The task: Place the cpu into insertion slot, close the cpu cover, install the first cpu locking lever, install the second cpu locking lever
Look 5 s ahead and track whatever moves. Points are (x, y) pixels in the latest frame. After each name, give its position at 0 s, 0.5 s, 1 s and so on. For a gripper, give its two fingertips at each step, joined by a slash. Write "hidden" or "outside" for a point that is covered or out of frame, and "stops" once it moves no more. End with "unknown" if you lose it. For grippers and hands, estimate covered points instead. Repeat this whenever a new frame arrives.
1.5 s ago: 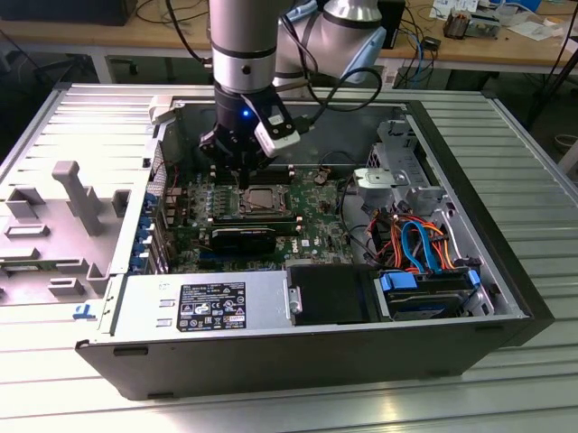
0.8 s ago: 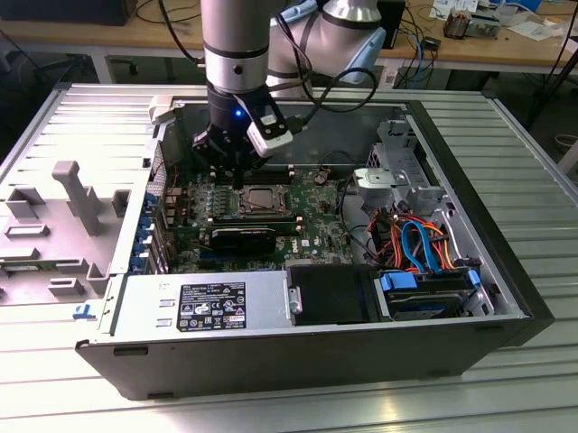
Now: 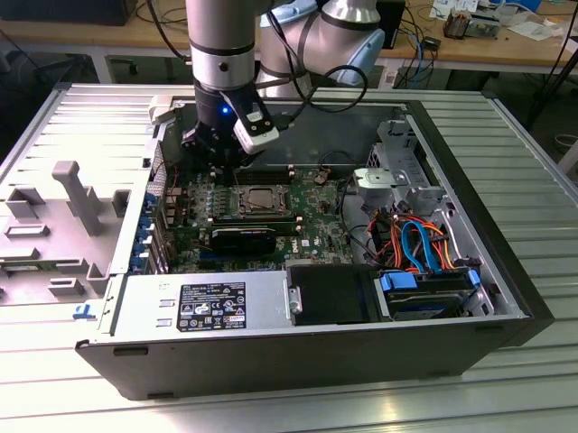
first metal cpu locking lever: (232, 171) (234, 171) (236, 171) (238, 171) (240, 171) (243, 172) (247, 173) (251, 175) (255, 176) stops
gripper: (230, 183)/(229, 183) (222, 172)/(222, 172) (221, 166)/(220, 166) (227, 165)/(226, 165) (237, 165)/(236, 165) (239, 165)/(238, 165) (239, 167)/(238, 167) (239, 169)/(238, 169) (239, 171)/(238, 171) stops

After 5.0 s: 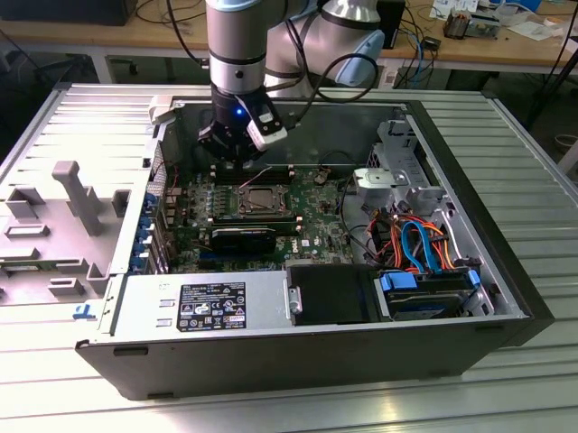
gripper: (239, 175)/(239, 175) (239, 176)/(239, 176) (239, 179)/(239, 179) (241, 181)/(240, 181) (242, 183)/(241, 183) (245, 185)/(245, 185) (249, 186)/(248, 186) (253, 186)/(252, 186) (256, 187)/(255, 187) (261, 187)/(260, 187) (265, 187)/(264, 187)

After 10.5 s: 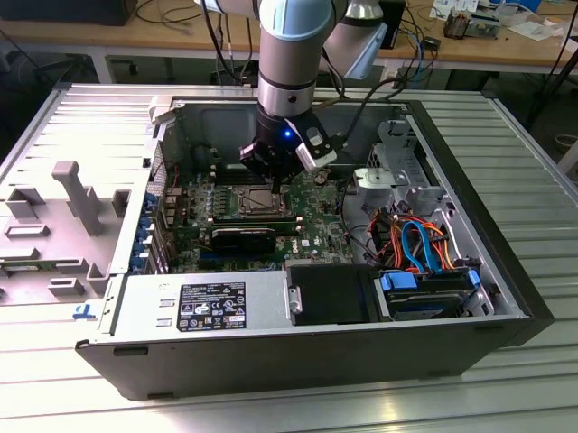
gripper: (276, 189)/(275, 189) (276, 189)/(275, 189) (276, 191)/(276, 191) (279, 197)/(279, 197) (285, 201)/(284, 201) (286, 206)/(285, 206) (284, 213)/(284, 213) (277, 213)/(277, 213) (270, 214)/(270, 214) (259, 215)/(258, 215) (248, 216)/(247, 216)

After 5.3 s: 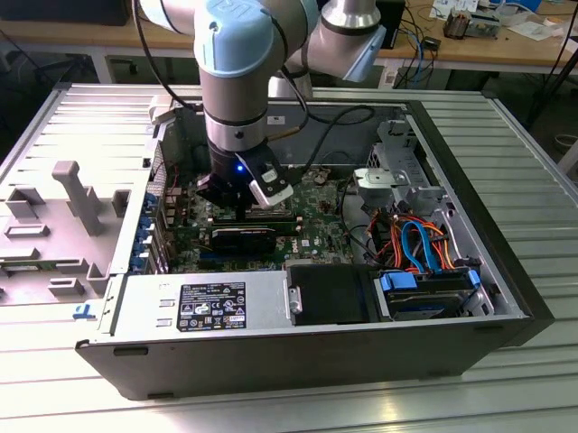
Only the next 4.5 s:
gripper: (242, 216)/(242, 216) (236, 214)/(235, 214) (236, 215)/(235, 216) (236, 214)/(235, 214) (236, 213)/(235, 213) (238, 212)/(237, 212) (246, 209)/(245, 209) (250, 206)/(249, 206) (258, 206)/(257, 206) (259, 199)/(258, 199)

